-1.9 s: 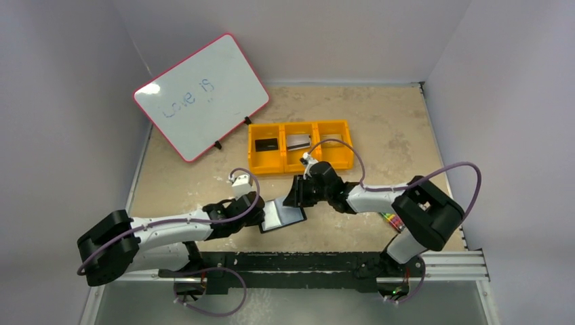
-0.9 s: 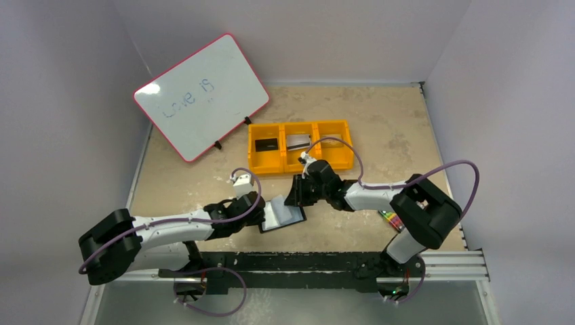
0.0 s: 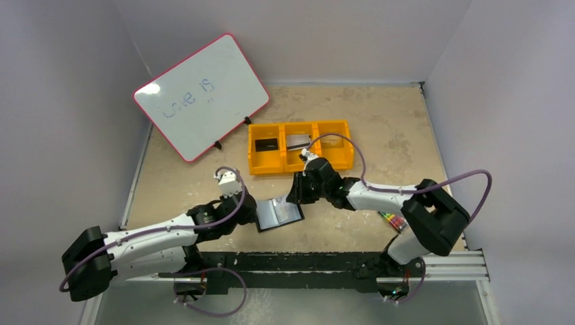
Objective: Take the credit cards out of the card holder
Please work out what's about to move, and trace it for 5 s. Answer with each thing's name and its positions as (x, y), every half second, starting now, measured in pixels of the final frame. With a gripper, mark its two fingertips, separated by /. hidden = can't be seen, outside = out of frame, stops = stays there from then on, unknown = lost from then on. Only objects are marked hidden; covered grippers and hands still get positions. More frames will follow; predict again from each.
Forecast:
first silver credit card: (285, 209) (285, 209) (284, 210) (283, 210) (282, 211) (281, 211) (277, 212) stops
robot's left gripper: (250, 205)/(255, 204) (265, 196)/(272, 194) (268, 204)/(276, 202) (269, 211)/(276, 208) (271, 211)/(276, 209) (272, 212)/(273, 211) (267, 212)/(268, 212) (265, 213)/(266, 213) (266, 212)/(266, 212) (266, 212)/(268, 211) (268, 209)/(270, 208)
robot's right gripper: (287, 199)/(291, 199) (287, 197)/(289, 197) (287, 202)/(289, 202) (287, 202)/(289, 202) (286, 203)/(287, 203) (285, 204)/(286, 204) (286, 204)/(286, 204) (286, 202)/(288, 201) (279, 206)/(280, 206) stops

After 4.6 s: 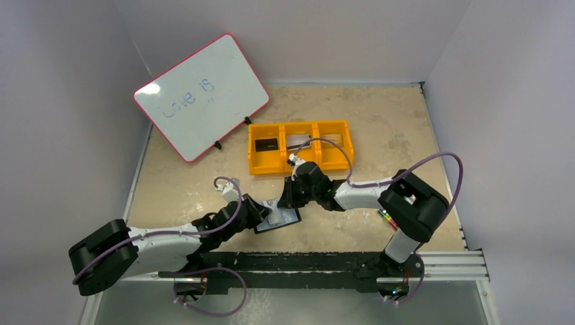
first silver credit card: (274, 213) (273, 212) (260, 213) (261, 192) (264, 183) (278, 184) (279, 182) (280, 183) (280, 183) (282, 180) (295, 169)
robot's left gripper: (268, 210)/(270, 209) (268, 209)/(269, 208) (254, 207)/(255, 207) (255, 187)/(256, 187) (259, 180)/(259, 180) (273, 182)/(273, 182) (273, 180)/(273, 180) (275, 181)/(275, 181) (275, 181)/(275, 181) (274, 181)/(277, 182) (261, 182)/(272, 180)
robot's right gripper: (278, 205)/(279, 205) (278, 205)/(279, 205) (278, 205)/(280, 204) (278, 186)/(293, 183) (298, 183)/(316, 180) (298, 174)/(304, 171) (291, 182)/(292, 178) (286, 180)/(286, 178) (286, 180)/(286, 180) (286, 180)/(286, 180) (298, 166)/(298, 166)

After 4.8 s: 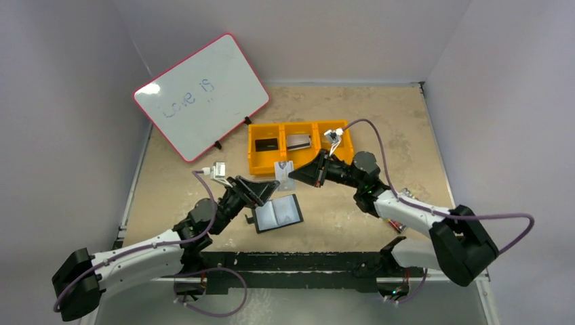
first silver credit card: (285, 176) (315, 155) (313, 141) hidden hidden hidden hidden hidden hidden (300, 144) (300, 142)
robot's left gripper: (269, 181)/(277, 181) (253, 188)/(266, 185) (245, 188)/(260, 184) (235, 185)/(253, 181) (227, 186)/(245, 181) (222, 186)/(240, 181) (221, 187)/(239, 181) (220, 187)/(238, 182) (221, 188)/(238, 182) (227, 188)/(245, 184) (243, 189)/(261, 186)
robot's right gripper: (289, 173)/(289, 173) (317, 155)/(317, 155) (313, 140)/(313, 140) (304, 140)/(304, 140) (300, 135)/(300, 135) (297, 135)/(297, 135) (296, 134)/(296, 134) (296, 134)/(296, 134) (296, 135)/(296, 132) (292, 123)/(294, 118) (303, 141)/(308, 138)

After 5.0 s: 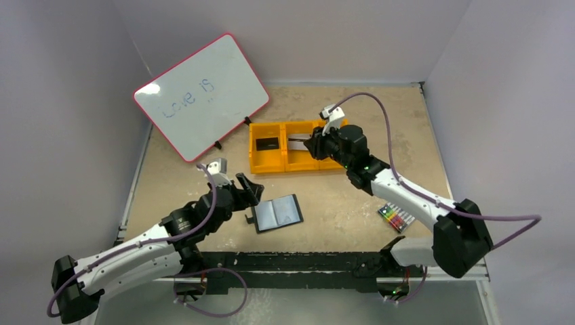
robot's left gripper: (244, 189)/(262, 186) (249, 190)/(266, 187) (244, 190)/(261, 186) (243, 190)/(261, 186) (241, 191)/(259, 187) (246, 192)/(264, 189) (260, 204)/(276, 202) (260, 204)/(274, 202) (258, 212)/(268, 211) stops
robot's right gripper: (303, 142)/(307, 140) (295, 146)/(295, 146) (299, 154)/(299, 154) (299, 145)/(299, 145) (295, 137)/(296, 137) (298, 134)/(303, 133) (288, 191)/(294, 190) (280, 200)/(286, 199) (284, 205)/(290, 204) (282, 204)/(287, 204) (278, 206)/(281, 205)

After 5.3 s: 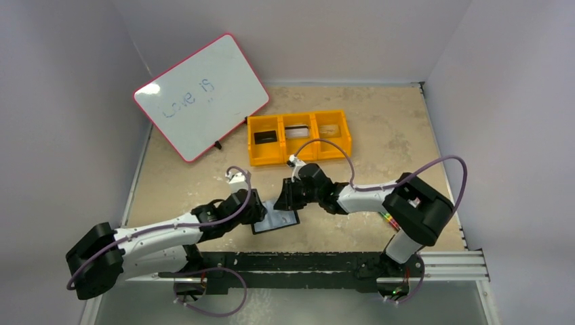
robot's left gripper: (258, 210)/(266, 210) (246, 204)/(254, 202) (227, 199)/(236, 195) (246, 197)/(256, 193) (267, 206)/(276, 204) (266, 213)/(275, 210) (270, 213)/(275, 210) (271, 212)/(272, 211) (268, 212)/(268, 212) (269, 211)/(272, 210) (270, 211)/(273, 209)
robot's right gripper: (274, 207)/(276, 207) (265, 207)/(267, 207) (249, 212)/(252, 211) (274, 199)/(278, 199) (283, 204)/(286, 204) stops

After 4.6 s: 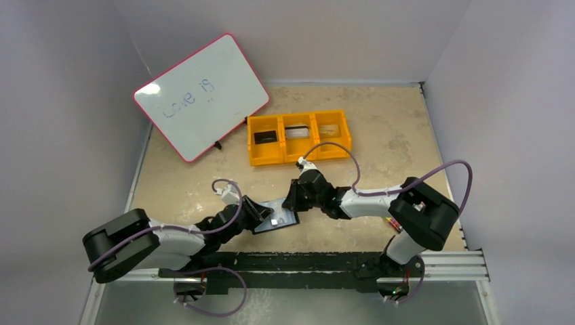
second silver credit card: (277, 214) (277, 214) (273, 214) (268, 215) (265, 209) (266, 197) (271, 188) (279, 187) (283, 187) stops
robot's left gripper: (270, 211)/(273, 209) (271, 211)/(274, 208) (271, 209)/(271, 209) (262, 211)/(263, 211) (259, 204)/(260, 204) (261, 192)/(262, 192) (265, 184)/(265, 184) (277, 184)/(278, 184) (278, 185)/(279, 185) (277, 185)/(278, 185) (264, 186)/(275, 183)
robot's right gripper: (283, 205)/(284, 205) (283, 205)/(283, 205) (283, 205)/(283, 205) (283, 205)/(283, 205) (282, 198)/(286, 198) (285, 186)/(299, 187) (296, 179)/(308, 178) (289, 183)/(293, 181) (286, 186)/(287, 185) (286, 184)/(286, 184) (290, 179)/(290, 179)

